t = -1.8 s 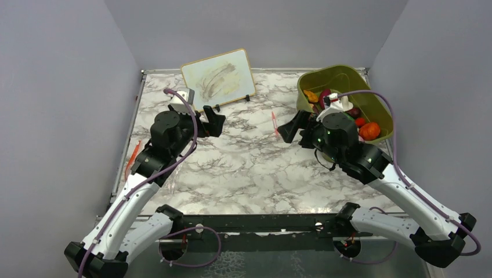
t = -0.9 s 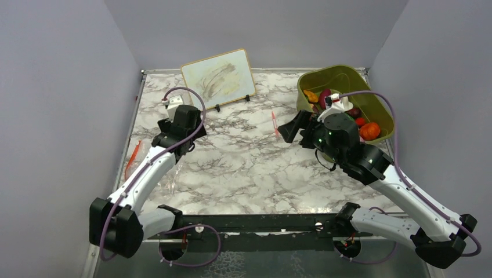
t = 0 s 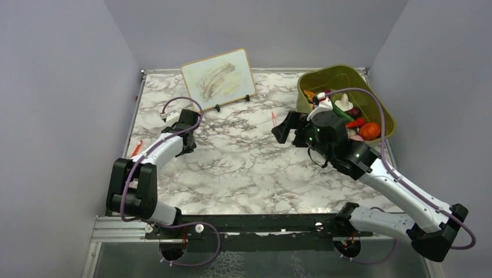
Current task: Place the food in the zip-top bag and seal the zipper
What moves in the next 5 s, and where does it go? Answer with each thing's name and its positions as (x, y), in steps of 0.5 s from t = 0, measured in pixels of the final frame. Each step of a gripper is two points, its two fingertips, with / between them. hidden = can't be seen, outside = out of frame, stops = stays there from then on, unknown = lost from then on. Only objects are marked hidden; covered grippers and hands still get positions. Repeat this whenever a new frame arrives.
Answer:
clear zip-top bag with orange zipper: (154, 167) (166, 161) (198, 151) (224, 140) (240, 148) (245, 157) (245, 170) (239, 169) (233, 165) (241, 154) (242, 143)
robot's left gripper: (178, 152)/(186, 148) (194, 147)/(194, 147) (222, 129)/(223, 129) (237, 127)/(237, 127) (243, 133)/(243, 133) (250, 144)/(250, 145) (254, 156)/(254, 156) (250, 146)/(251, 150) (224, 112)/(236, 125) (226, 121)/(236, 136) (239, 149)/(243, 165)
robot's right gripper: (274, 128)/(296, 130) (274, 129)/(296, 130) (273, 130)/(293, 129) (265, 131)/(280, 125) (256, 143)/(267, 128) (267, 148)/(275, 127) (269, 161)/(271, 138) (270, 155)/(270, 153) (262, 157)/(262, 156) (255, 159)/(256, 158) (249, 147)/(250, 147)

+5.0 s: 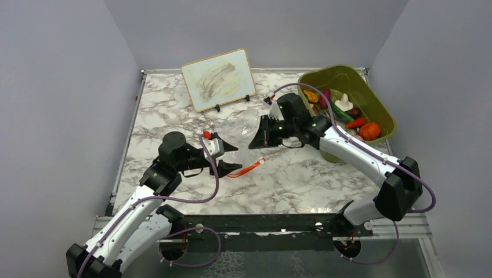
robot's left gripper: (239, 149)/(243, 165) (238, 159)/(241, 173) (233, 157)/(236, 170) (230, 157)/(233, 166) (229, 155)/(232, 164) (234, 158)/(236, 163) (236, 158)/(236, 158) (237, 148)/(237, 149) (236, 135)/(236, 135) (238, 133)/(239, 133) (235, 139)/(235, 139)
robot's right gripper: (249, 147)/(250, 147) (248, 141)/(248, 141) (250, 140)/(250, 140) (249, 140)/(250, 140) (248, 142)/(248, 142) (248, 143)/(248, 144) (249, 141)/(254, 143) (263, 127)/(273, 128) (259, 139)/(267, 137) (238, 142)/(248, 137) (253, 136)/(255, 136)

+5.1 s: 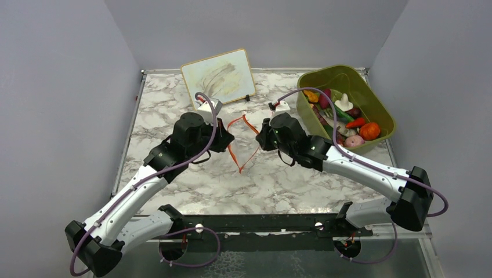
clear zip-top bag with orange zipper: (243, 143) (250, 142) (246, 139) (246, 131) (247, 128) (246, 131) (243, 137) (242, 142) (238, 143) (235, 143) (231, 145)
robot's left gripper: (233, 136)/(233, 136) (231, 141)/(232, 142) (228, 132)/(234, 134) (231, 129)/(244, 134) (227, 128)/(228, 129) (217, 123)/(223, 125) (230, 125)/(242, 131) (229, 135)/(239, 140) (229, 133)/(229, 133) (220, 135)/(220, 135) (222, 139)/(222, 139)
robot's right gripper: (257, 137)/(259, 136) (274, 140)/(276, 140) (261, 138)/(262, 138) (256, 130)/(257, 131) (257, 131)/(258, 131) (263, 139)/(264, 140) (252, 142)/(253, 142) (250, 144)/(250, 144) (253, 146)/(254, 146) (257, 151)/(259, 151) (241, 143)/(254, 140)

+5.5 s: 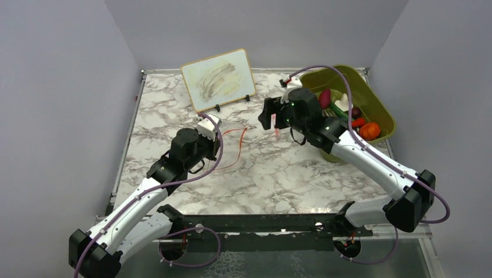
purple sweet potato: (325, 98) hidden (325, 98) hidden hidden hidden hidden hidden (328, 88) (314, 94) (268, 118)
robot's right gripper: (260, 116)/(279, 112) (309, 90)/(325, 91) (322, 96)/(338, 98) (317, 96)/(333, 97) (317, 100)/(332, 101) (317, 100)/(331, 101) (319, 101)/(328, 102) (324, 97)/(334, 98) (326, 94)/(337, 96) (313, 100)/(322, 100) (268, 125)/(275, 124)

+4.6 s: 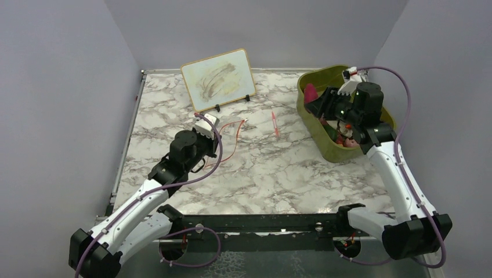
purple sweet potato: (311, 96) (262, 123) (236, 144) (240, 146) (242, 146) (238, 143) (229, 146) (227, 148) (223, 146) stops
robot's left gripper: (220, 135)/(221, 135) (220, 133)/(220, 133) (220, 132)/(221, 133) (224, 134)/(224, 135) (227, 135)/(228, 135) (230, 137)/(230, 137) (230, 137)/(231, 138) (228, 138)/(229, 139) stops
robot's right gripper: (306, 105)/(315, 105) (259, 131)/(265, 129) (238, 149)/(244, 149) (241, 151)/(248, 152) (241, 150)/(249, 151) (238, 146)/(246, 148) (235, 142)/(246, 145) (241, 130)/(252, 127) (284, 99)/(299, 97) (321, 91)/(335, 91) (336, 98)/(347, 97)

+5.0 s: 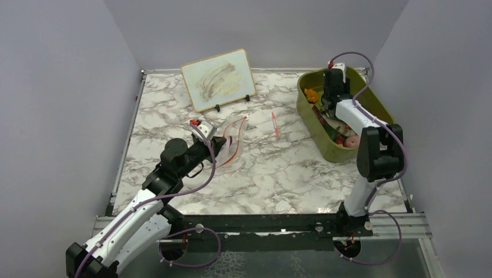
purple sweet potato: (224, 143) (224, 143) (224, 143) (224, 143) (224, 143) (224, 143) (224, 144) (223, 146) (223, 149) (222, 152) (223, 158)
white mushroom: hidden hidden hidden hidden hidden hidden (335, 100) (313, 104) (278, 117) (249, 129) (242, 131)
robot's right gripper: (336, 98)/(347, 98) (339, 99)/(349, 99) (341, 99)/(352, 99) (341, 98)/(350, 98) (342, 98)/(348, 98) (346, 96)/(352, 97) (339, 88)/(344, 89) (316, 97)/(321, 97) (277, 115)/(280, 114) (250, 127)/(252, 128) (243, 130)/(245, 132)

